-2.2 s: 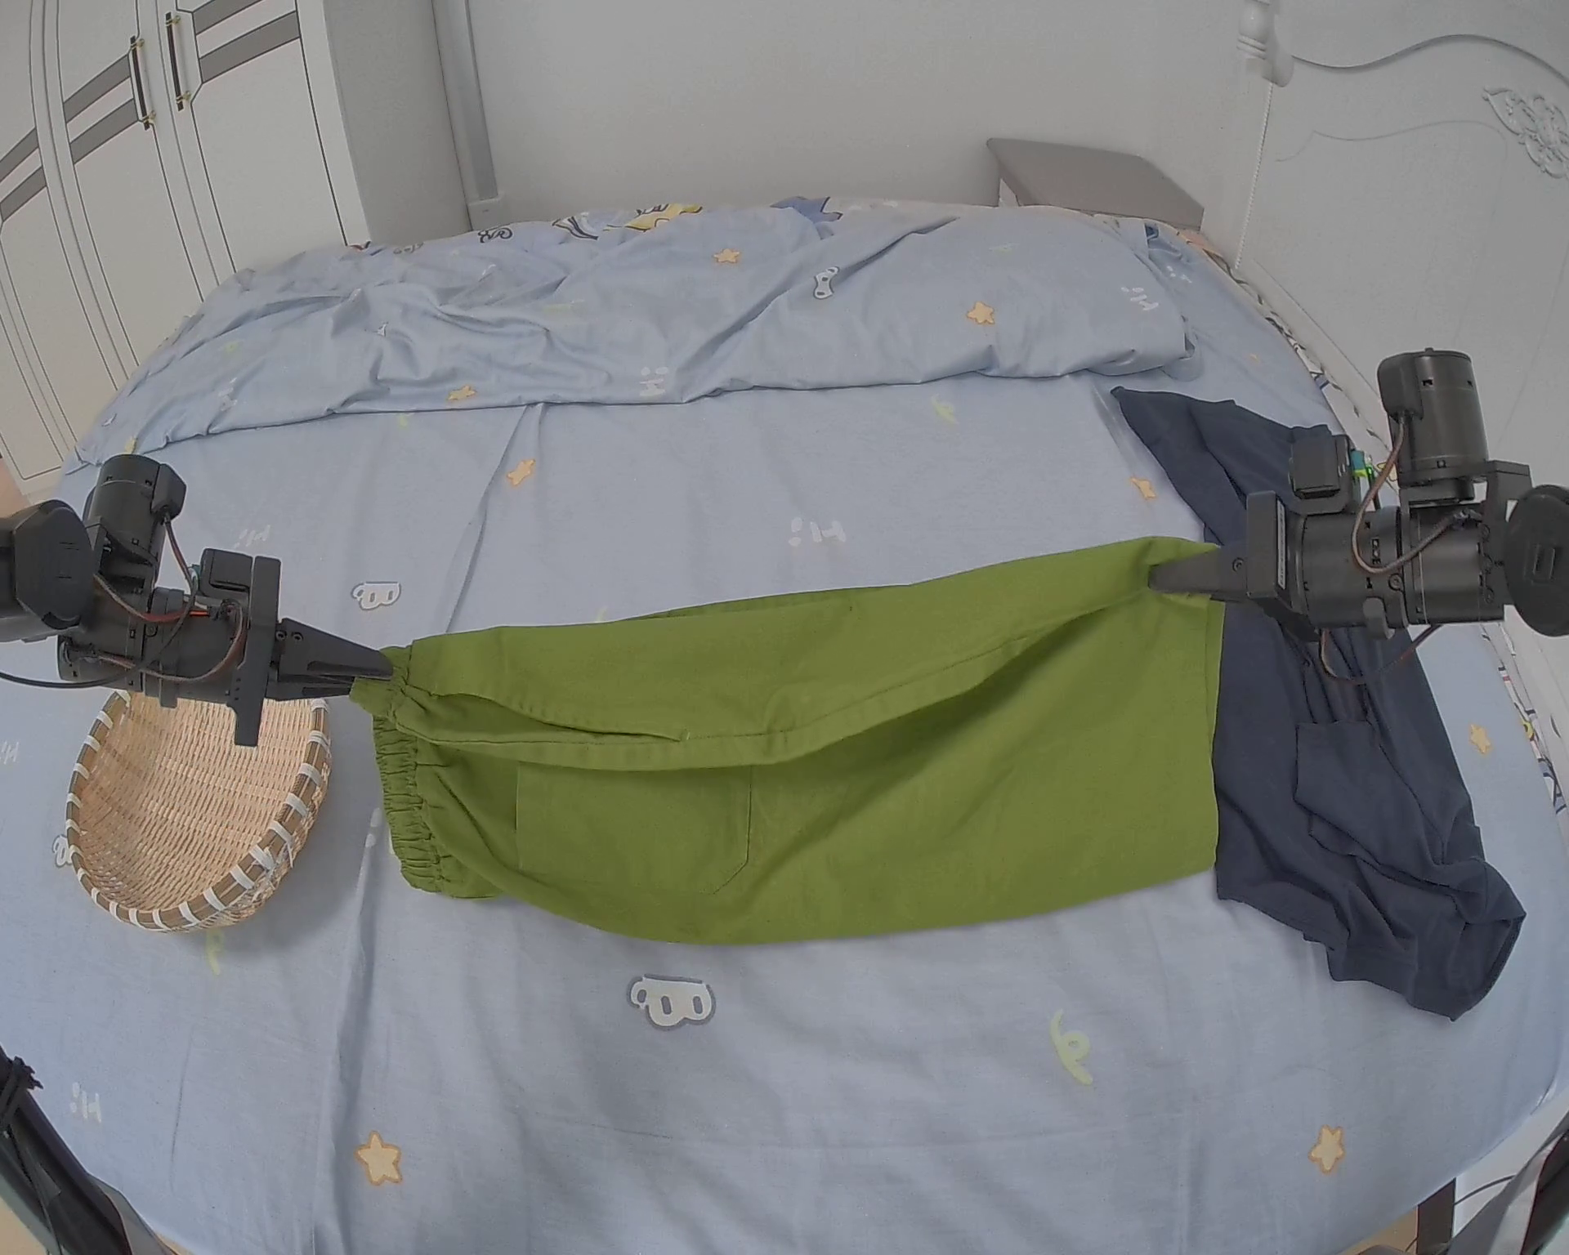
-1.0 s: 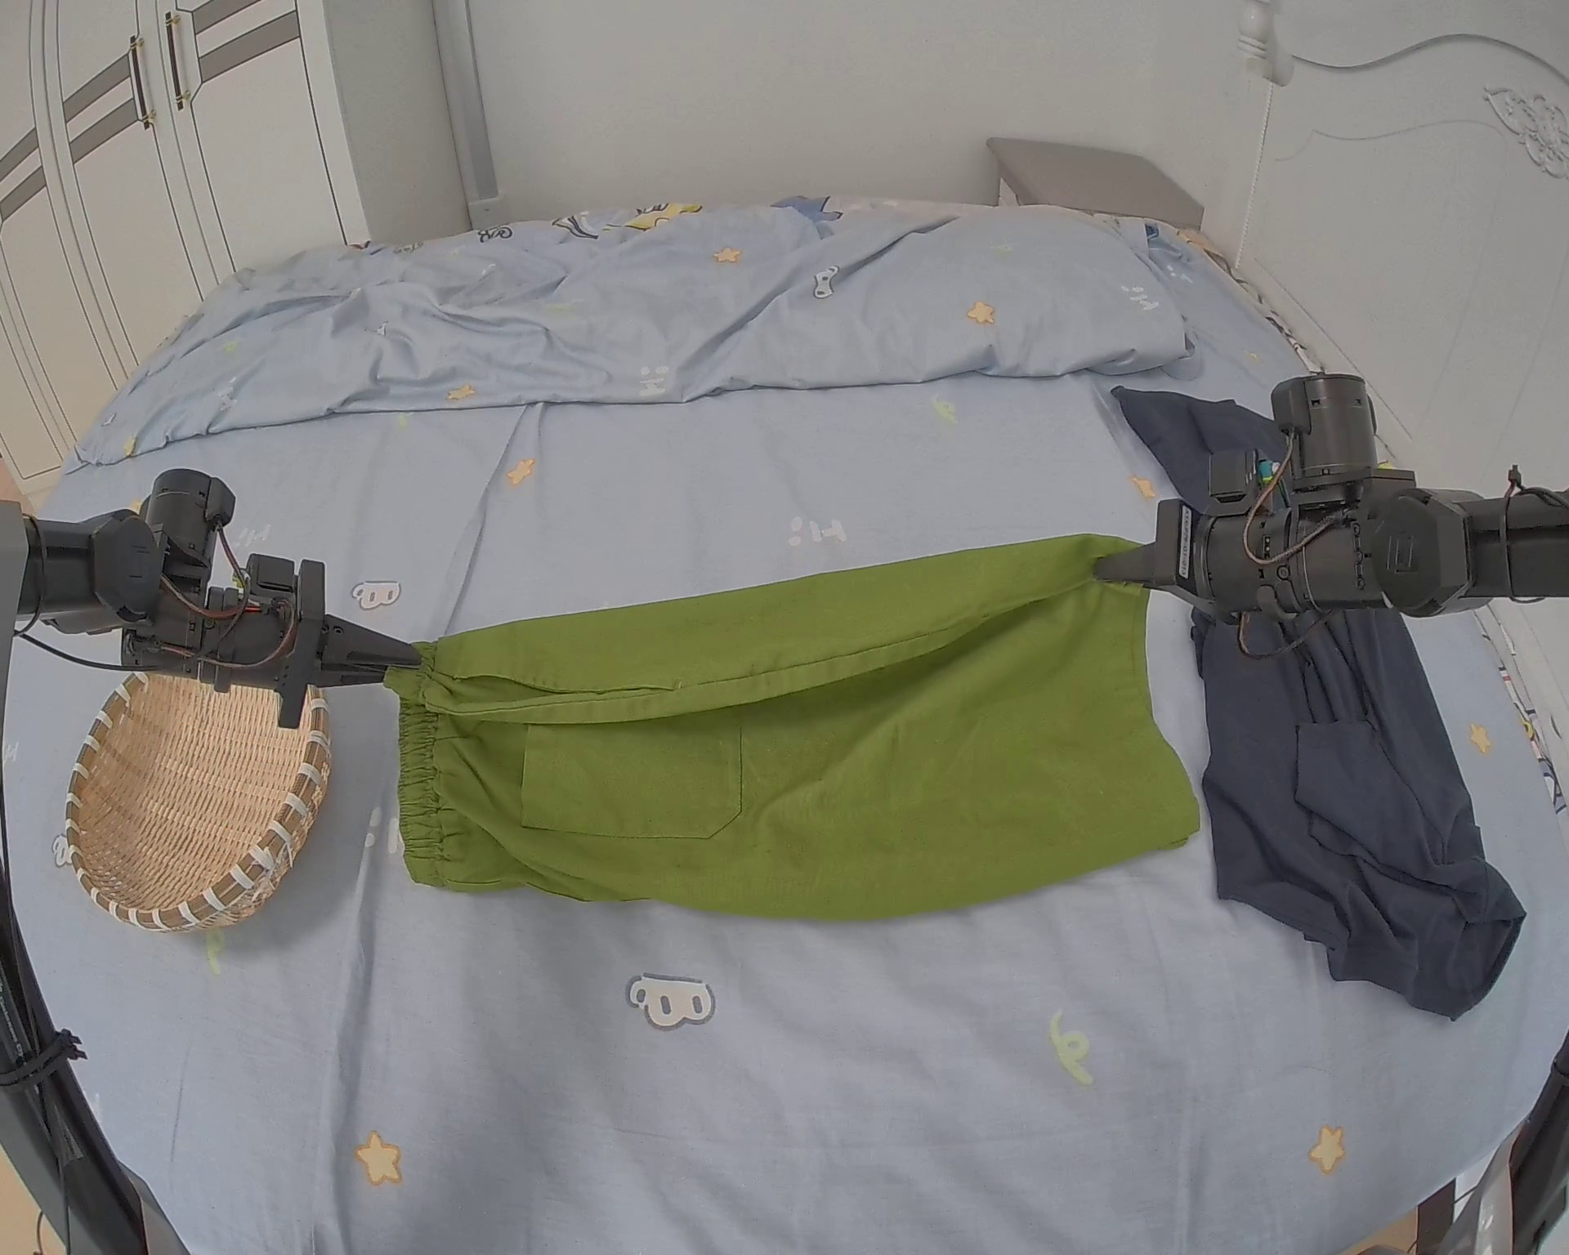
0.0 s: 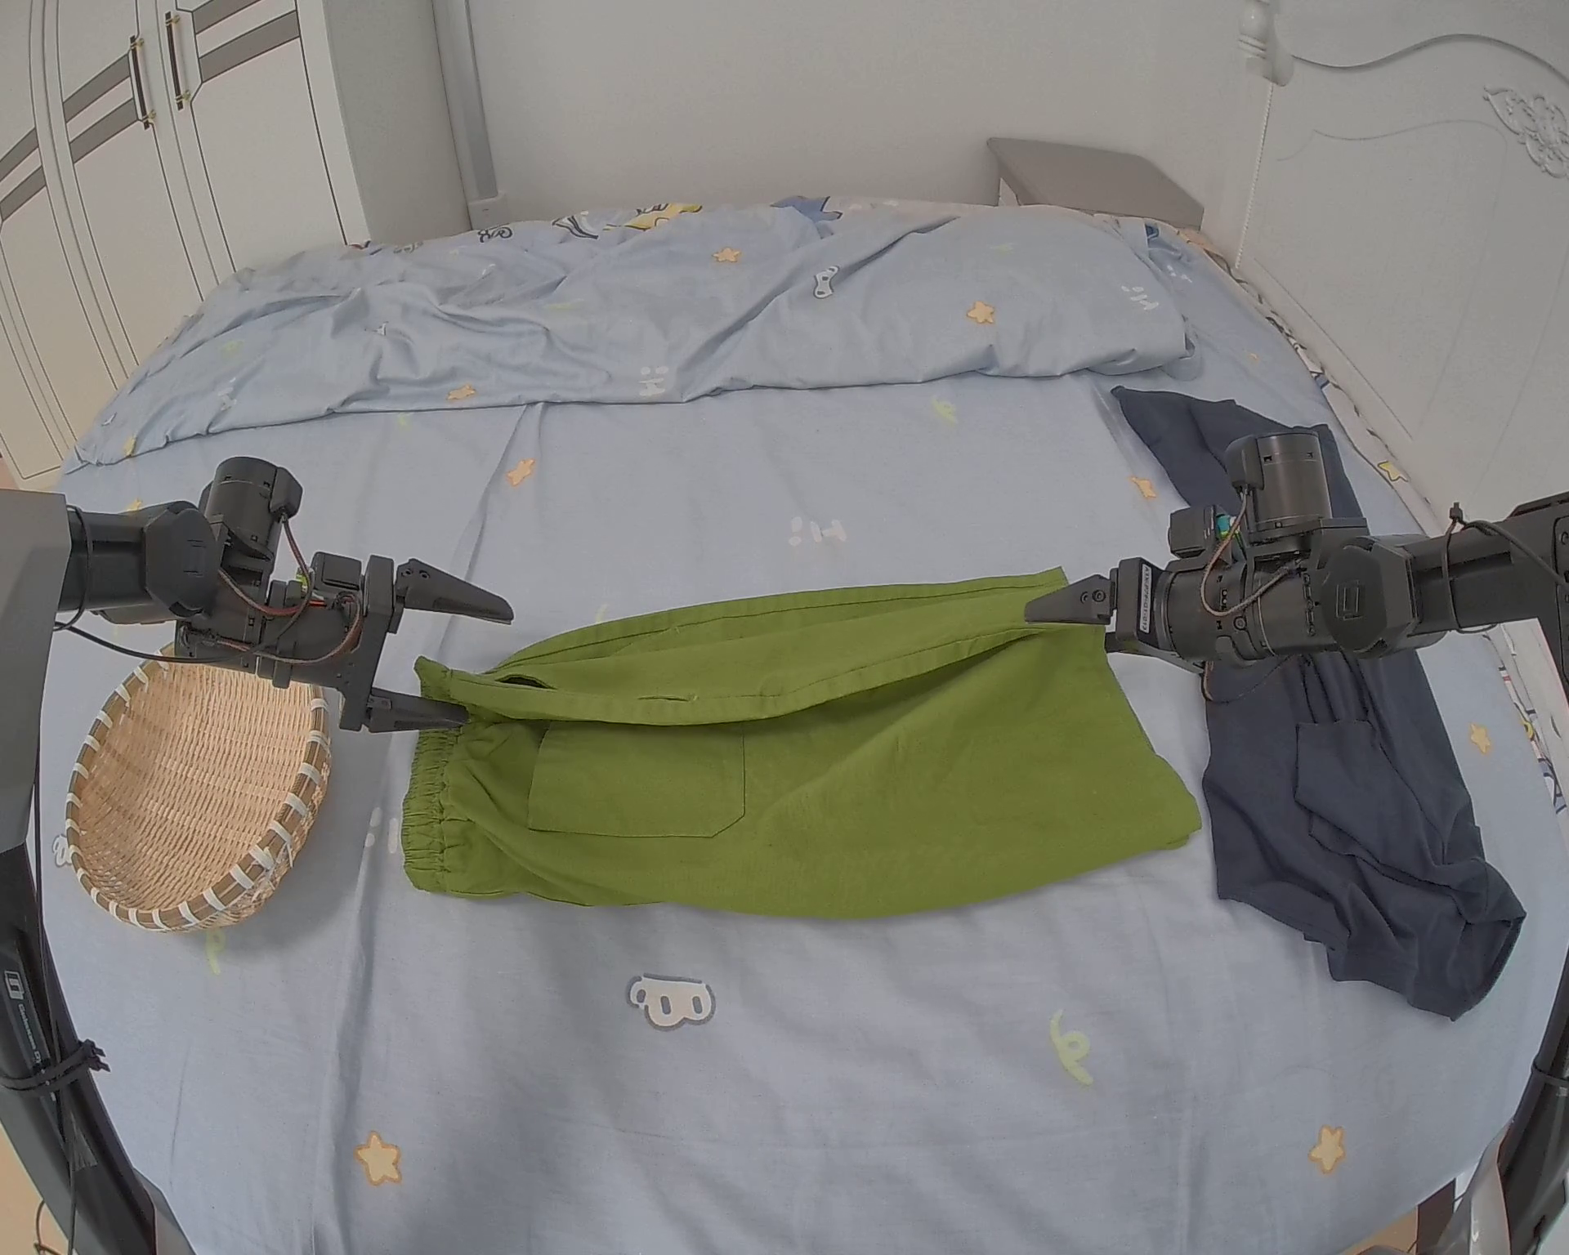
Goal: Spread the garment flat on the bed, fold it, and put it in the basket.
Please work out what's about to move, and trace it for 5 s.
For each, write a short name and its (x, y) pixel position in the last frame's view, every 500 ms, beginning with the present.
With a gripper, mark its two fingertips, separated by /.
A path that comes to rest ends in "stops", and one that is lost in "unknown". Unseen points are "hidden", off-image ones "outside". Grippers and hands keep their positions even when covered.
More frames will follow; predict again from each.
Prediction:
robot's left gripper: (459, 706)/(499, 609) (470, 659)/(504, 556) (469, 623)/(504, 524) (467, 626)/(505, 530) (440, 679)/(483, 580) (414, 804)/(465, 728) (403, 817)/(454, 753) (445, 828)/(500, 775) (449, 821)/(501, 765) (454, 806)/(504, 754) (473, 779)/(480, 770)
robot's right gripper: (1022, 618)/(1099, 645) (1009, 634)/(1088, 657) (944, 667)/(1026, 679) (897, 703)/(984, 715) (950, 742)/(1030, 756) (1009, 681)/(1082, 714) (1105, 558)/(1159, 612) (1113, 544)/(1164, 599) (1104, 553)/(1156, 607) (1098, 559)/(1151, 611) (1113, 583)/(1168, 635)

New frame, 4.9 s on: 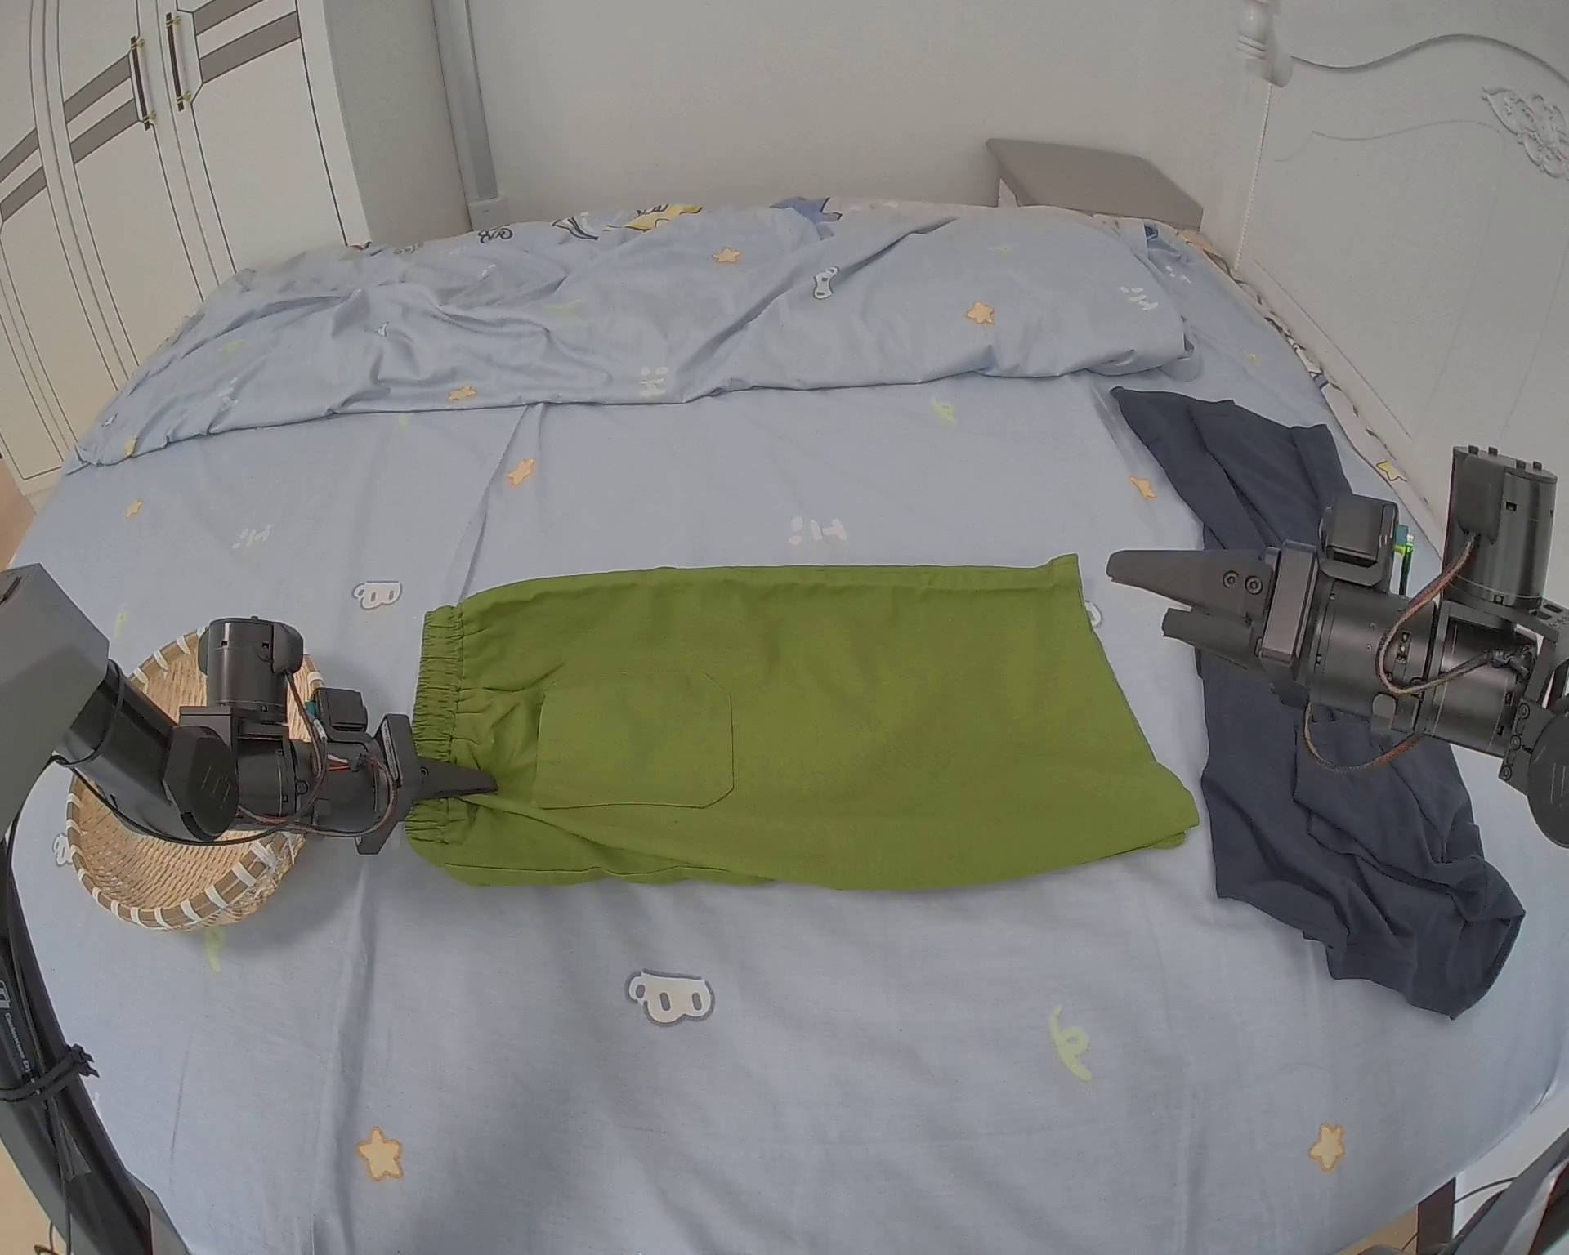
green shorts: (787, 726) (783, 726) (779, 726) (778, 726) (779, 727) (782, 740) (790, 821) (777, 963) (740, 983) (704, 1004) (671, 1009)
robot's left gripper: (475, 785)/(482, 777) (458, 755)/(465, 745) (452, 742)/(459, 732) (455, 743)/(462, 733) (455, 743)/(462, 733) (453, 753)/(460, 742) (431, 818)/(439, 809) (390, 1013)/(397, 1008) (381, 1038)/(390, 1034) (332, 1018)/(341, 1016) (257, 962)/(266, 962)
robot's right gripper: (1104, 570)/(1158, 623) (1116, 707)/(1180, 744) (1095, 768)/(1158, 804) (1057, 788)/(1114, 833) (1086, 800)/(1104, 819) (1111, 799)/(1116, 805) (1159, 886)/(1164, 892) (1184, 1050)/(1189, 1052) (1165, 1072)/(1198, 1081) (1212, 938)/(1249, 967) (1247, 868)/(1278, 897)

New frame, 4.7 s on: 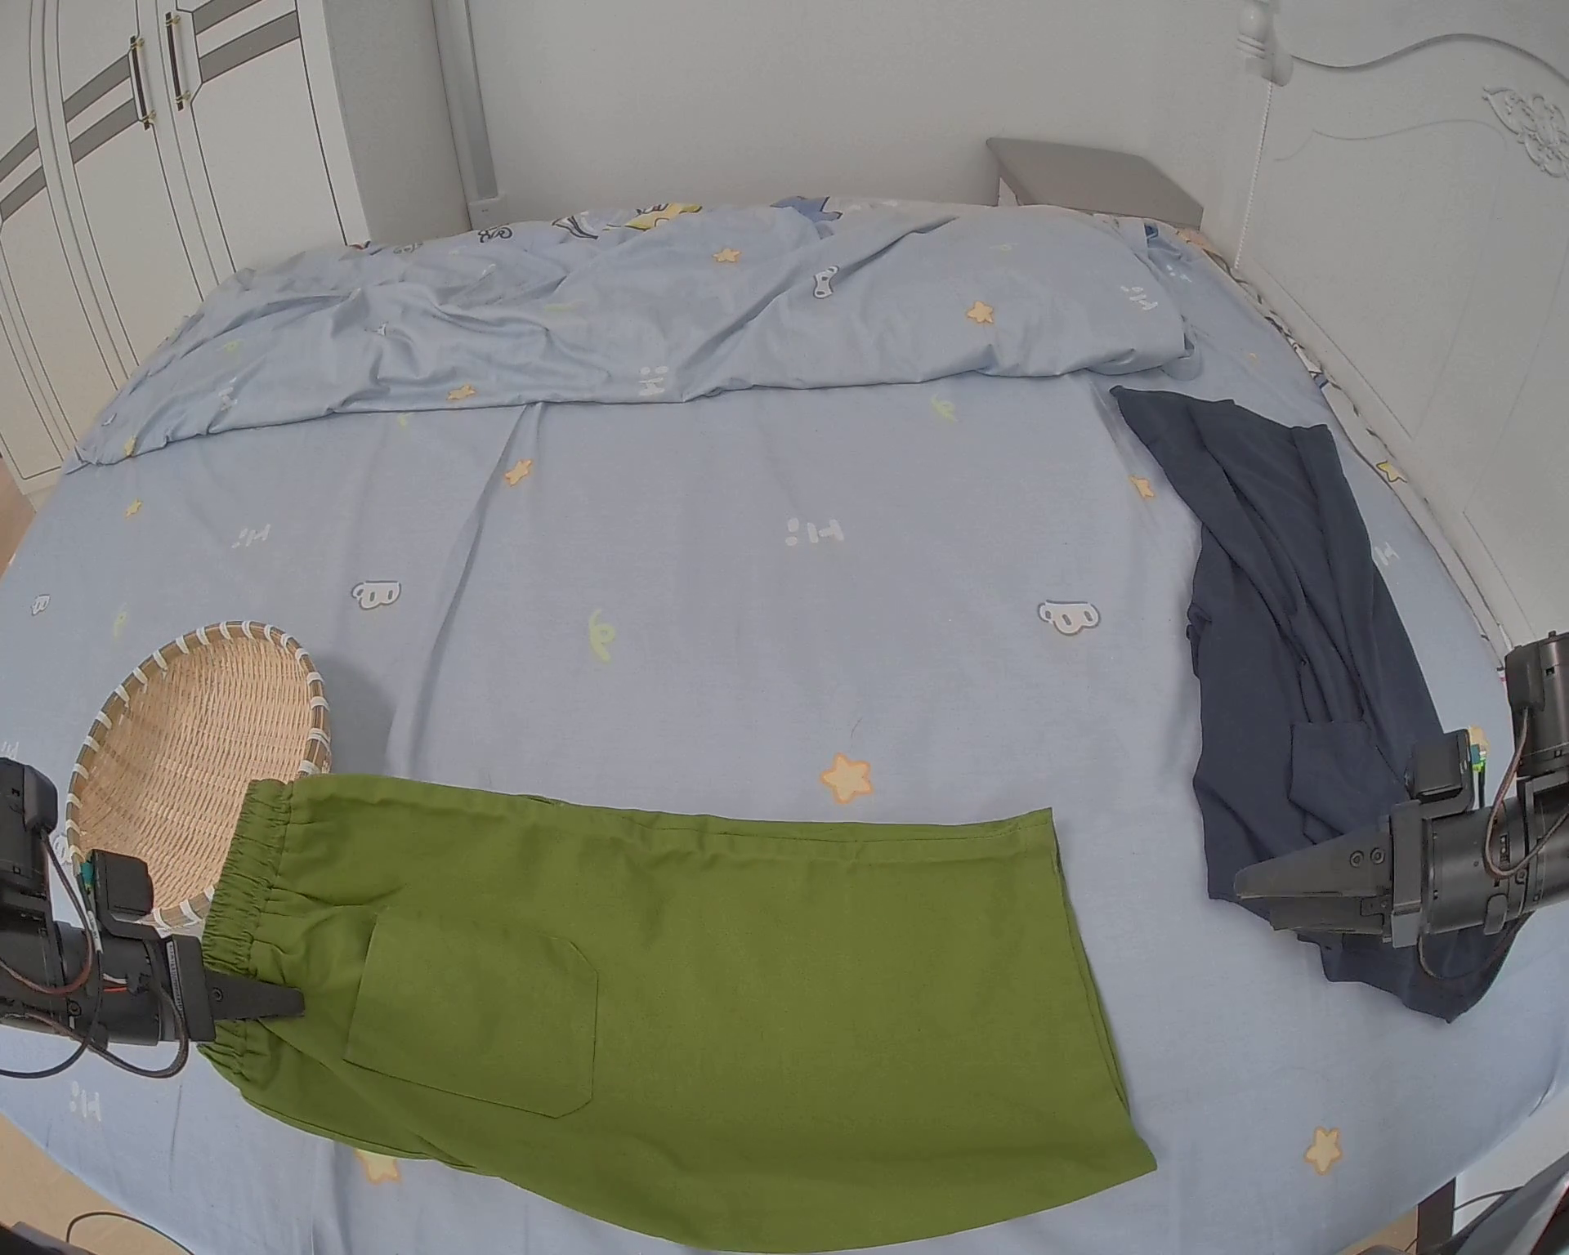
green shorts: (689, 1012) (659, 1007) (689, 1000) (777, 1000) (836, 1005) (877, 1015) (873, 1034) (873, 1034) (873, 1034) (875, 1034) (885, 1038)
robot's left gripper: (283, 990)/(292, 988) (255, 944)/(265, 945) (372, 894)/(385, 902) (603, 899)/(621, 914) (802, 963)/(822, 981) (901, 999)/(921, 1016) (944, 990)/(1093, 1093) (727, 948)/(868, 954) (631, 1007)/(727, 986) (677, 1050)/(773, 1017) (767, 1065)/(857, 1020)
robot's right gripper: (1233, 888)/(1266, 919) (1257, 844)/(1287, 876) (1274, 812)/(1304, 844) (1275, 814)/(1306, 845) (1261, 837)/(1294, 863) (1257, 846)/(1290, 870) (1252, 853)/(1286, 876) (1223, 901)/(1258, 910) (1220, 919)/(1253, 923) stops

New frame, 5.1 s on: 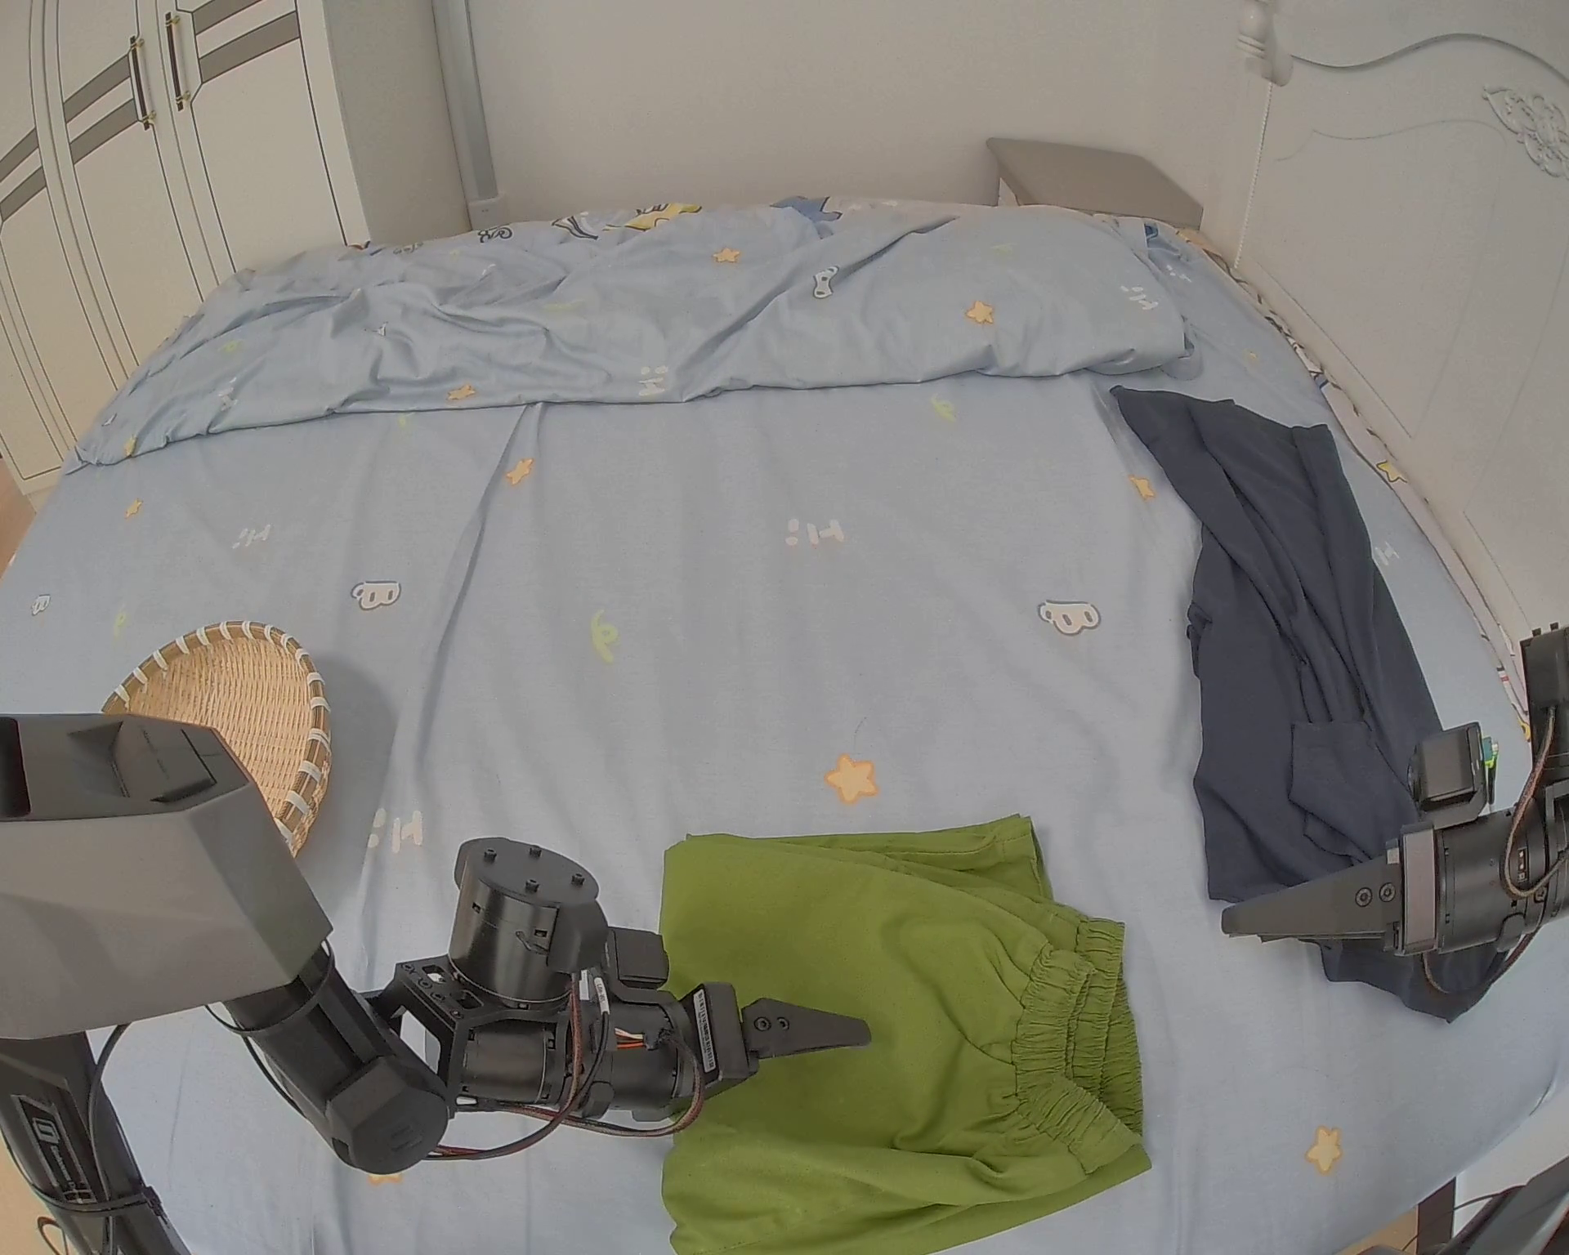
green shorts: (887, 1039) (834, 1047) (755, 978) (665, 947) (632, 936) (599, 875) (554, 782) (510, 689) (426, 619) (411, 686) (409, 769)
round wicker basket: (199, 775) (199, 775) (199, 775) (203, 776) (264, 787) (322, 797) (370, 807) (417, 816) stops
robot's left gripper: (767, 1071)/(855, 1027) (785, 1067)/(792, 1062) (690, 936)/(695, 930) (600, 923)/(607, 917) (564, 912)/(574, 910) (578, 927)/(588, 925) (608, 865)/(620, 867) (510, 636)/(521, 640) (373, 480)/(383, 478) (332, 733)/(340, 728) (382, 854)/(390, 848)
robot's right gripper: (1220, 926)/(1253, 928) (1220, 926)/(1253, 928) (1235, 856)/(1270, 864) (1226, 879)/(1264, 882) (1222, 895)/(1259, 893) (1216, 905)/(1253, 901) (1212, 908)/(1250, 903) (1212, 899)/(1250, 894) (1210, 888)/(1252, 885) (1198, 923)/(1238, 910) (1198, 937)/(1236, 918)

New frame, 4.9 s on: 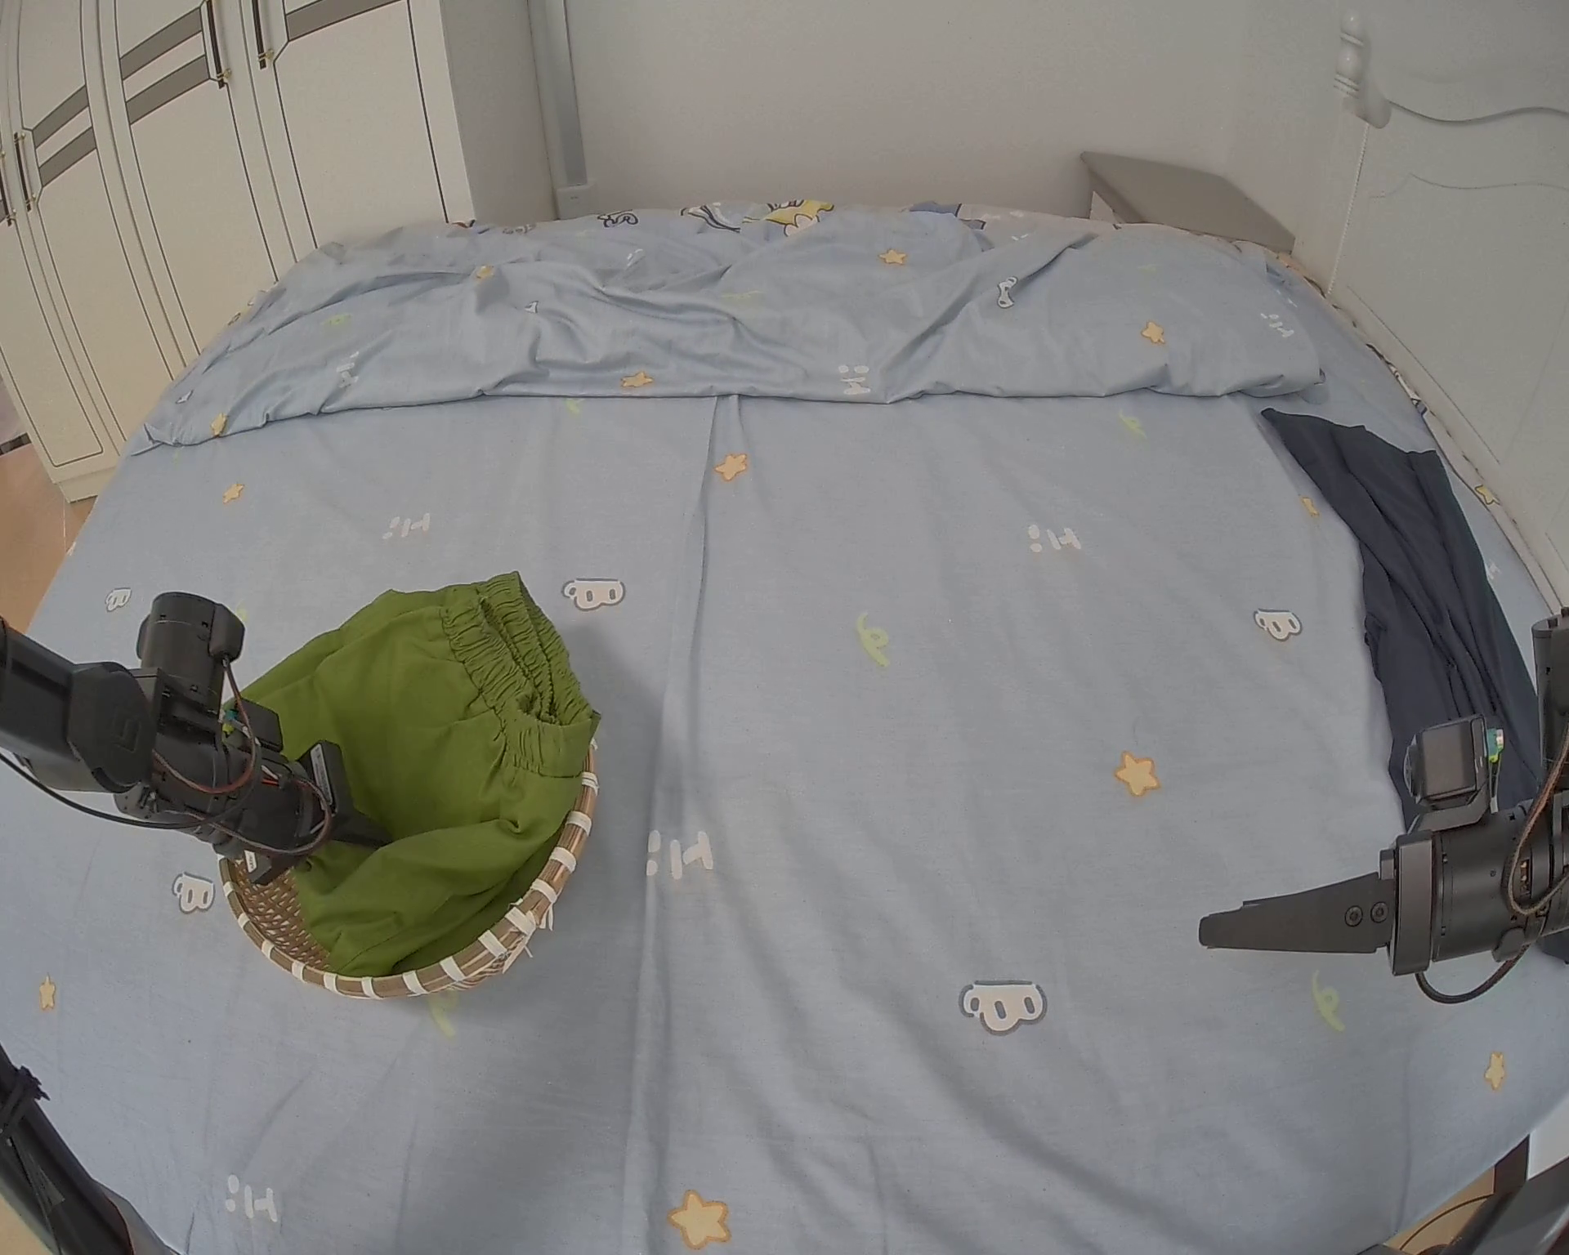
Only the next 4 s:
green shorts: (412, 767) (399, 779) (385, 790) stops
round wicker basket: (409, 819) (395, 827) (381, 836) stops
robot's left gripper: (374, 838)/(381, 832) (375, 884)/(418, 857) (280, 828)/(372, 771) (195, 783)/(300, 735) (82, 870)/(175, 865) (66, 1049)/(140, 1057) (44, 1048)/(151, 1091) (50, 1045)/(151, 1089) (80, 1054)/(194, 1125)
robot's right gripper: (1198, 936)/(1236, 917) (1198, 938)/(1236, 919) (1201, 935)/(1239, 916) (1234, 919)/(1269, 893) (1391, 1057)/(1418, 971) (1397, 1203)/(1440, 1092) (1406, 1184)/(1455, 1089) (1470, 1061)/(1533, 994) (1468, 1052)/(1551, 994)

